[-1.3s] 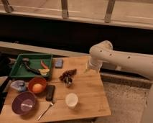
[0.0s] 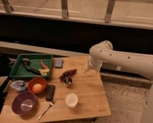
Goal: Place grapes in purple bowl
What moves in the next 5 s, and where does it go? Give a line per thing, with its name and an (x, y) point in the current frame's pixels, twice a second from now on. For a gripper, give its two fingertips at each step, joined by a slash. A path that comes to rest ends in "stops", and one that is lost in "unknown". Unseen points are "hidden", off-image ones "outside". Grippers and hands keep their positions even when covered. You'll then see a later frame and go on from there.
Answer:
bunch of dark red grapes: (68, 75) (68, 75) (68, 75) (68, 75) (68, 75) (68, 75) (67, 76) (66, 76) (63, 76) (57, 79) (53, 82)
robot's right gripper: (85, 71)/(98, 72) (85, 71)/(98, 72) (85, 71)/(98, 72) (78, 68)/(90, 69) (66, 67)/(78, 68) (60, 72)/(71, 73) (61, 73)/(71, 73) (66, 73)/(67, 73) (66, 73)/(67, 73) (60, 74)/(61, 73) (54, 78)/(55, 77)

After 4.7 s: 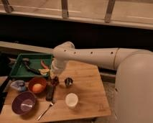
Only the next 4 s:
bunch of dark red grapes: (54, 81) (53, 83) (50, 83) (40, 86) (28, 92) (24, 98) (28, 100) (27, 102) (25, 103)
robot's right gripper: (56, 76)/(57, 76) (54, 78)/(55, 77) (52, 78)/(53, 78) (40, 80)/(41, 80) (27, 86)/(28, 86) (19, 94)/(21, 92) (21, 98)/(30, 89) (19, 100)/(31, 90) (21, 94)/(33, 83)

